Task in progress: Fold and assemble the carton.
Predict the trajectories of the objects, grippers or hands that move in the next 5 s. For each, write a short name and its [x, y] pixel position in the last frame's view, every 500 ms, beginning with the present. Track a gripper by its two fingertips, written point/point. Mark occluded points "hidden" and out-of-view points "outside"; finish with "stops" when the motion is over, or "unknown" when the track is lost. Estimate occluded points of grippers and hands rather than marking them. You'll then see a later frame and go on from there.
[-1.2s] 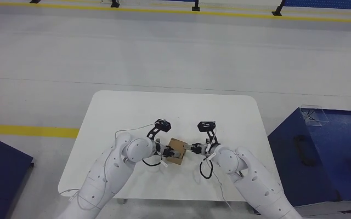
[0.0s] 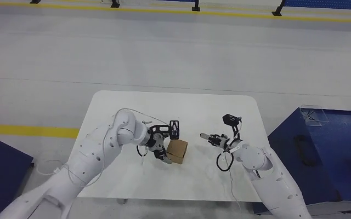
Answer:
brown cardboard carton: [177, 151] [177, 151] [177, 151] [177, 151] [177, 151] [178, 152] [179, 154] [191, 150] [196, 150] [191, 152] [192, 151]
robot's left gripper: [170, 135]/[171, 165] [171, 132]/[170, 160] [171, 132]/[170, 160] [171, 133]/[168, 162] [173, 137]/[171, 165] [174, 141]/[173, 162] [175, 142]/[173, 162] [178, 139]/[176, 159] [187, 145]/[189, 160] [183, 147]/[186, 159] [183, 149]/[189, 155]
robot's right gripper: [200, 134]/[220, 139] [201, 137]/[222, 142] [201, 137]/[222, 142] [201, 137]/[222, 142] [201, 137]/[222, 142] [201, 137]/[222, 142] [201, 137]/[222, 142] [202, 136]/[222, 143] [210, 128]/[225, 142] stops

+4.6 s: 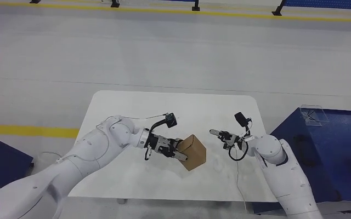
brown cardboard carton: [191, 152] [192, 151] [182, 157] [178, 152] stops
robot's left gripper: [183, 147]/[186, 159] [182, 151]/[189, 153] [171, 164]/[182, 154] [166, 136]/[177, 129] [188, 136]/[190, 138] [189, 147]/[189, 147] [187, 151]/[187, 151] [186, 151]/[186, 151] [186, 149]/[186, 149] [184, 149]/[184, 149] [184, 136]/[184, 137]

